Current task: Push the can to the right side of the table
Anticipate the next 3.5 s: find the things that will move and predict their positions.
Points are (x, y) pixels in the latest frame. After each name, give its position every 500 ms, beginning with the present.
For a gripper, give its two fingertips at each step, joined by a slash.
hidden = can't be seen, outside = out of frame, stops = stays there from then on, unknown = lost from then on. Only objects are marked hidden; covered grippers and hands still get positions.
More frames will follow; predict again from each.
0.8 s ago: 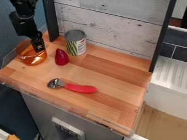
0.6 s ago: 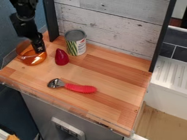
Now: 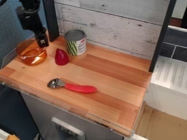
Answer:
green bean can: (76, 42) (76, 42) (78, 42) (80, 42) (90, 48) (102, 57) (118, 68) (129, 79)
black robot gripper: (44, 47)/(46, 44) (54, 43)/(56, 41) (60, 45)/(62, 43) (65, 47)/(67, 44) (76, 54)/(78, 51) (87, 61)/(89, 58) (101, 72)/(104, 69) (111, 81)/(113, 78)

